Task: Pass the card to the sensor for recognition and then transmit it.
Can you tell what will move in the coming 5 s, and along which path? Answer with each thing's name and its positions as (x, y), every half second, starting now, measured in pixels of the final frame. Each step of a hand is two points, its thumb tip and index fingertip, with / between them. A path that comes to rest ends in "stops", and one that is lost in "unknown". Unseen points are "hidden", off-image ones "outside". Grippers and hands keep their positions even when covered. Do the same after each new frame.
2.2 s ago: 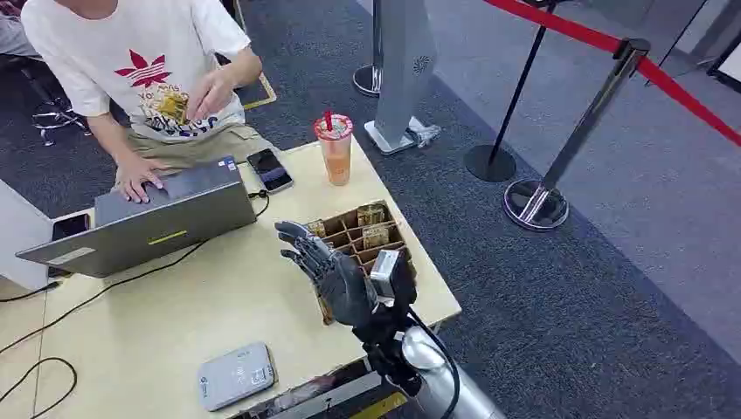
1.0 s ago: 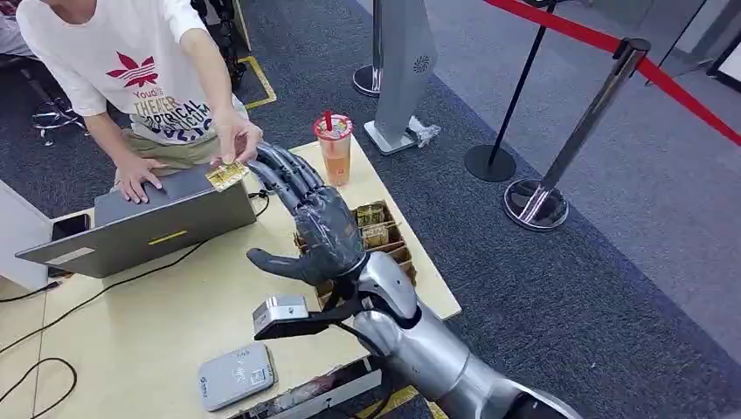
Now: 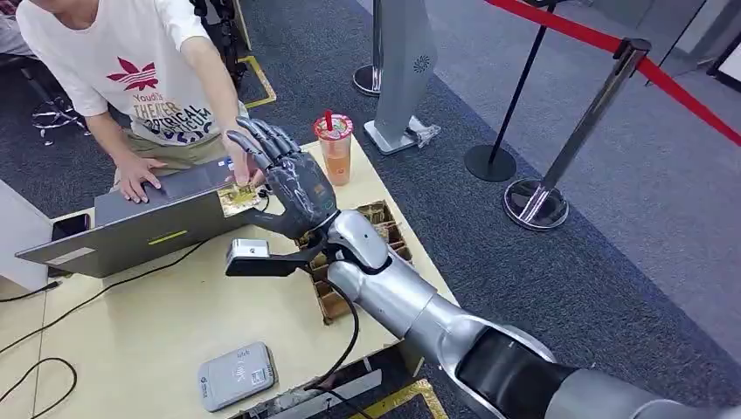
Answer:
yellow picture card: (239, 199) (242, 182) (245, 181) (235, 188) (228, 204) (241, 265) (244, 302) (249, 327) (260, 342) (268, 332) (272, 328)
wooden card organizer: (355, 260) (355, 260) (355, 260) (355, 260) (355, 260) (355, 260) (355, 260) (355, 259) (356, 256) (361, 248) (362, 244)
robot hand: (244, 215)/(228, 133) (249, 188)/(241, 179) (248, 185)/(241, 174) (242, 183)/(236, 169) (238, 195)/(231, 180) (248, 253)/(242, 241) (249, 289)/(242, 278) (251, 313)/(246, 301) (261, 329)/(255, 318) (266, 320)/(262, 309) (269, 315)/(264, 305)
human hand on the left: (167, 166)/(161, 188) (167, 166)/(161, 188) (167, 166)/(161, 188) (169, 166)/(163, 188) (169, 166)/(164, 188) (169, 166)/(164, 188) (169, 165)/(167, 190) (155, 163)/(150, 185) (134, 165)/(126, 179) (128, 183)/(120, 193) (125, 190)/(118, 199)
human hand on the right: (233, 177)/(242, 184) (236, 169)/(244, 174) (239, 161)/(246, 164) (240, 144)/(249, 147) (239, 152)/(248, 155) (239, 157)/(249, 156) (239, 159)/(249, 156) (239, 159)/(249, 156) (241, 156)/(253, 156) (254, 144)/(272, 154) (253, 149)/(268, 155)

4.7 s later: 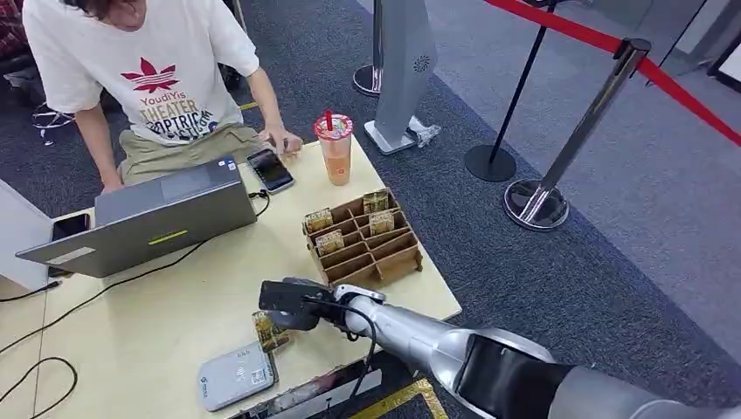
yellow picture card: (271, 329) (272, 328) (261, 338) (248, 320) (241, 328) (232, 350) (225, 368) (226, 373) (237, 361) (247, 359) (253, 358)
robot hand: (269, 316)/(265, 306) (269, 314)/(264, 304) (259, 323)/(254, 314) (249, 302)/(243, 293) (241, 309)/(236, 300) (232, 332)/(227, 322) (223, 350)/(219, 339) (225, 356)/(220, 344) (236, 345)/(231, 334) (244, 343)/(239, 332) (251, 343)/(246, 332)
human hand on the left: (125, 190)/(118, 199) (125, 190)/(118, 199) (141, 178)/(135, 189) (121, 192)/(115, 204) (112, 198)/(106, 211) stops
human hand on the right: (259, 139)/(280, 153) (249, 156)/(261, 156) (251, 149)/(264, 155) (266, 150)/(276, 156) stops

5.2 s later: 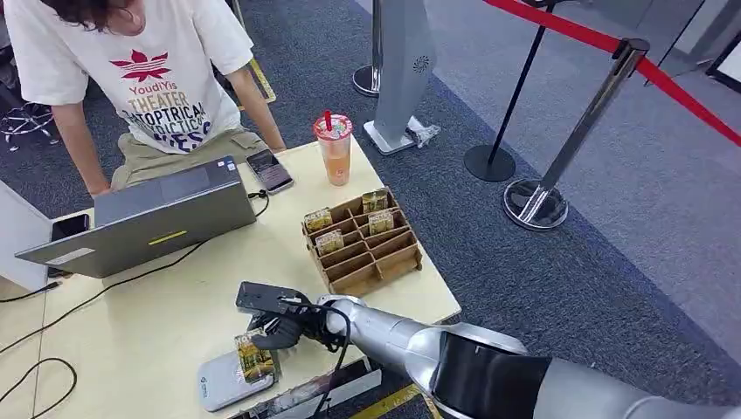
yellow picture card: (255, 356) (241, 321) (236, 252) (237, 192) (244, 155) (243, 154) (229, 137) (213, 117) hidden (306, 161) (306, 161)
robot hand: (252, 340)/(248, 330) (242, 303)/(237, 294) (243, 235)/(239, 223) (247, 176)/(244, 162) (254, 138)/(254, 125) (254, 140)/(255, 125) (250, 153)/(254, 118) (246, 169)/(254, 109) (251, 172)/(256, 88) (295, 214)/(281, 140) (304, 233)/(297, 182)
human hand on the left: (113, 194)/(108, 208) (113, 194)/(108, 208) (113, 194)/(108, 208) (113, 194)/(108, 208) (113, 194)/(108, 208) (113, 194)/(108, 208) (113, 194)/(108, 208) (114, 194)/(108, 208) (115, 193)/(109, 207) (116, 192)/(110, 206) (134, 178)/(129, 192)
human hand on the right: (270, 150)/(278, 156) (270, 150)/(278, 156) (232, 127)/(232, 135) (216, 122)/(216, 130) (230, 144)/(242, 151) (242, 163)/(252, 176) (236, 146)/(242, 156) (230, 122)/(233, 127) (277, 119)/(291, 127) (278, 137)/(289, 137) (249, 155)/(262, 156)

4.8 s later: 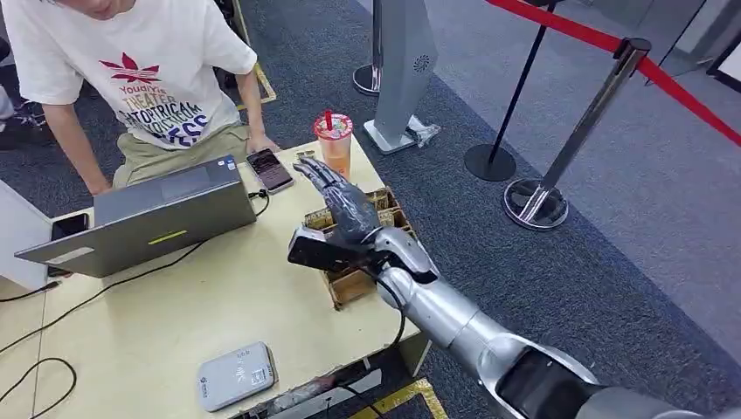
robot hand: (301, 230)/(293, 166) (309, 236)/(302, 207) (310, 237)/(306, 215) (314, 239)/(308, 214) (318, 240)/(314, 217) (325, 241)/(320, 216) (325, 244)/(318, 216) (328, 242)/(321, 220) (329, 244)/(323, 221) (329, 243)/(325, 227) (328, 239)/(325, 232)
human hand on the left: (117, 191)/(111, 205) (159, 160)/(155, 172) (156, 159)/(152, 170) (136, 178)/(130, 189) (131, 185)/(124, 197) stops

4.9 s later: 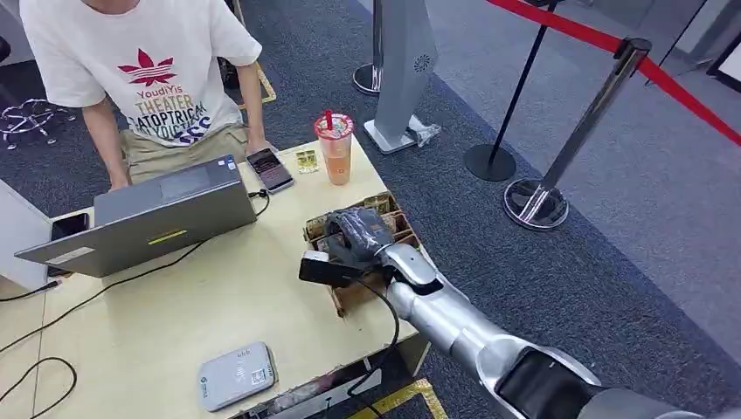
robot hand: (328, 240)/(325, 233) (328, 237)/(325, 230) (329, 236)/(325, 228) (325, 237)/(320, 216) (318, 233)/(314, 204) (316, 223)/(316, 216) (318, 230)/(316, 218) (319, 236)/(316, 219) (320, 240)/(315, 222) stops

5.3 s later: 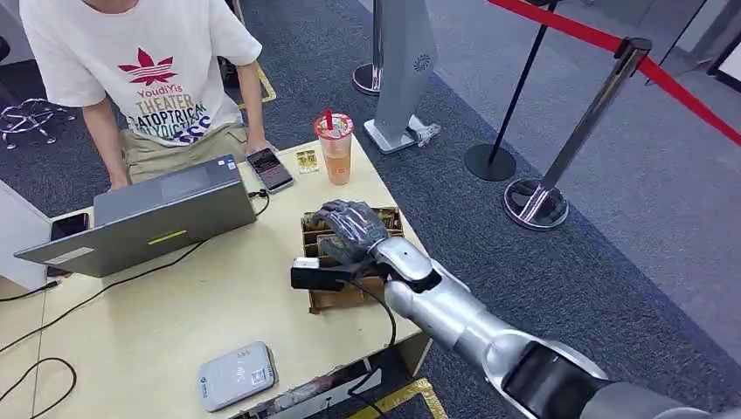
yellow picture card: (330, 244) (330, 244) (330, 244) (330, 244) (332, 249) (333, 251) (331, 250) hidden hidden (296, 206) (279, 191)
robot hand: (321, 242)/(311, 223) (323, 244)/(315, 223) (327, 248)/(320, 224) (328, 251)/(320, 226) (328, 249)/(321, 231) (326, 248)/(321, 234) (322, 248)/(318, 237) (310, 231)/(306, 222) (304, 220)/(301, 211) (291, 203)/(286, 192) (278, 189)/(273, 179)
human hand on the right: (247, 156)/(259, 156) (247, 156)/(259, 156) (247, 156)/(259, 156) (247, 156)/(259, 156) (247, 156)/(259, 156) (247, 156)/(259, 156) (247, 156)/(259, 156) (247, 156)/(259, 156) (242, 148)/(253, 149) (230, 126)/(238, 131) (261, 169)/(273, 168)

